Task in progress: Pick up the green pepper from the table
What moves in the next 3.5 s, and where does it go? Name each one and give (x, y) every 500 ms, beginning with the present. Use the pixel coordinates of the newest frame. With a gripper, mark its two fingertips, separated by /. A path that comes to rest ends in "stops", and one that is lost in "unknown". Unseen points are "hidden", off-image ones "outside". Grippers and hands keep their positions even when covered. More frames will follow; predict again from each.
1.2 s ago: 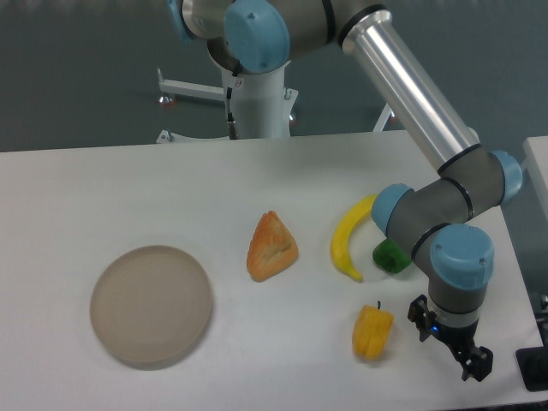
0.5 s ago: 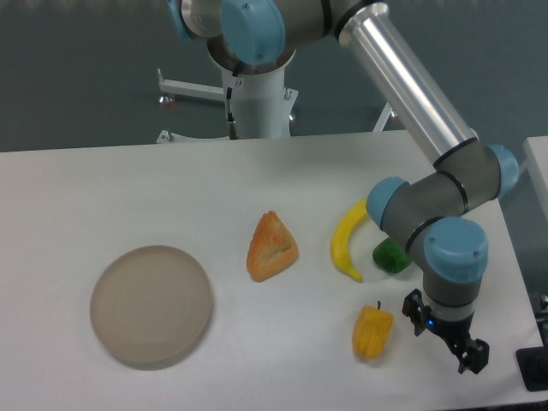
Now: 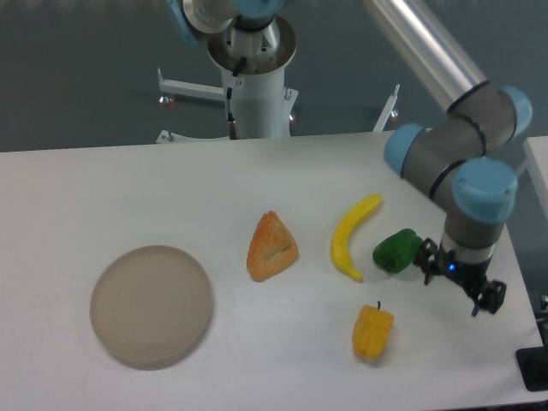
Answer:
gripper: (475, 310)/(431, 282) (481, 268)/(436, 244) (464, 250)/(422, 227) (436, 252)/(398, 227) (422, 255)/(386, 229) (410, 252)/(399, 245) (419, 249)/(411, 244) (415, 252)/(408, 246)

